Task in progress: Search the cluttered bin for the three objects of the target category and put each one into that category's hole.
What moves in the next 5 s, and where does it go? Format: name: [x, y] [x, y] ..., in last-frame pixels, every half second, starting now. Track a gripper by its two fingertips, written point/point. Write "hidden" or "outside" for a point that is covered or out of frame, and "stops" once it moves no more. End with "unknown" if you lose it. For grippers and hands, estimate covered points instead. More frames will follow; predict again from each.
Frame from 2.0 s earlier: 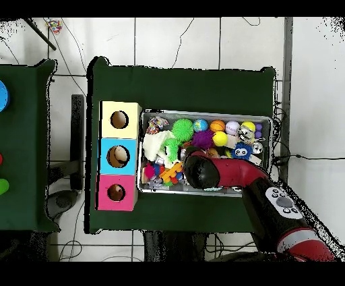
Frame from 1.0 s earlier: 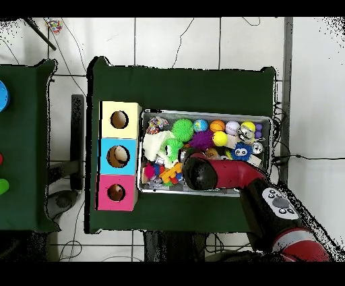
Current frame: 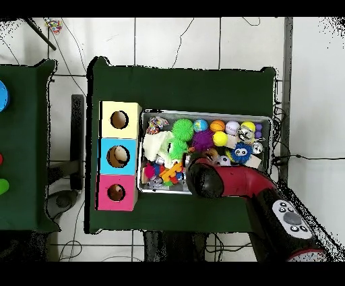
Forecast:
green spiky ball: [177, 149] [181, 150] [183, 157] [183, 177] [177, 183] [187, 192] [198, 192] [206, 187] [215, 178] [220, 169] [223, 160]
orange striped tiger toy: hidden [198, 162] [197, 170] [190, 188] [188, 196] [194, 199] [205, 197] hidden hidden hidden hidden
gripper: [196, 153]/[196, 153] [202, 163]/[202, 163] [201, 174]/[201, 174] [192, 190]/[192, 190] [190, 197]/[190, 197] [197, 199]/[197, 199] [207, 200]/[207, 200] [220, 195]/[220, 195] [229, 184]/[229, 184] [237, 173]/[237, 173] [240, 164]/[240, 164]

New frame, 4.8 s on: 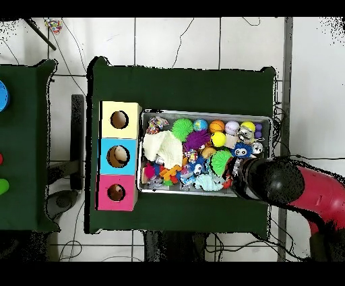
green spiky ball: [223, 162] [224, 156] [225, 151] stops
gripper: [239, 167]/[239, 167] [239, 159]/[241, 159] [235, 155]/[247, 158] [236, 155]/[248, 159] [238, 157]/[249, 160] [235, 159]/[246, 162] [231, 161]/[242, 164] [228, 161]/[238, 163] [229, 159]/[239, 161] [228, 157]/[239, 157] [224, 160]/[234, 159]

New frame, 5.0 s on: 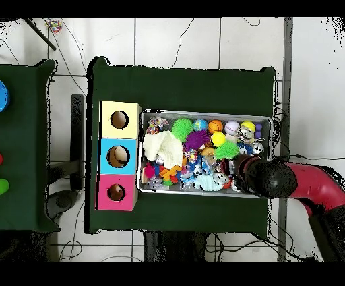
gripper: [224, 160]/[234, 159] [219, 166]/[229, 163] [215, 174]/[224, 170] [208, 187]/[216, 182] [204, 201]/[212, 196] [209, 202]/[218, 197] [205, 193]/[215, 188] [208, 185]/[218, 181] [219, 183]/[228, 181] [218, 185]/[227, 183] [220, 182]/[230, 179]

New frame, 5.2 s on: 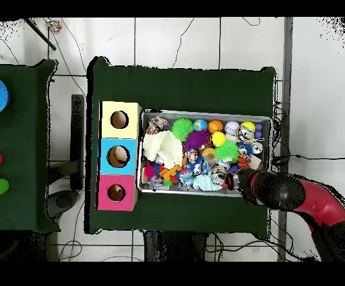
gripper: [226, 174]/[236, 172] [243, 159]/[253, 158] [255, 153]/[266, 152] [250, 149]/[261, 148] [234, 148]/[245, 146] [227, 160]/[238, 159] [230, 168]/[240, 168] [228, 168]/[238, 168] [229, 171]/[239, 171] [230, 169]/[241, 170] [229, 167]/[240, 168]

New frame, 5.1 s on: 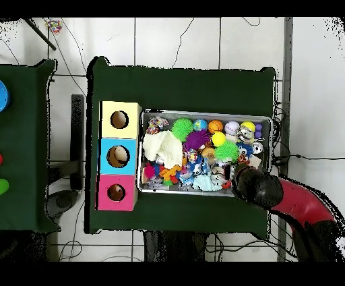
gripper: [229, 167]/[240, 168] [233, 162]/[243, 163] [237, 157]/[247, 158] [237, 155]/[247, 156] [228, 151]/[238, 151] [228, 151]/[238, 151] [229, 152]/[238, 152] [225, 152]/[235, 152] [225, 153]/[235, 153] [224, 154]/[234, 153] [228, 156]/[237, 156]

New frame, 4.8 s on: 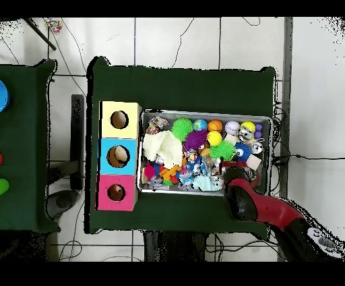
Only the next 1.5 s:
green spiky ball: [223, 151] [225, 153] [229, 155] [231, 157]
gripper: [225, 154]/[235, 154] [230, 157]/[240, 158] [235, 162]/[245, 162] [238, 164]/[238, 164]

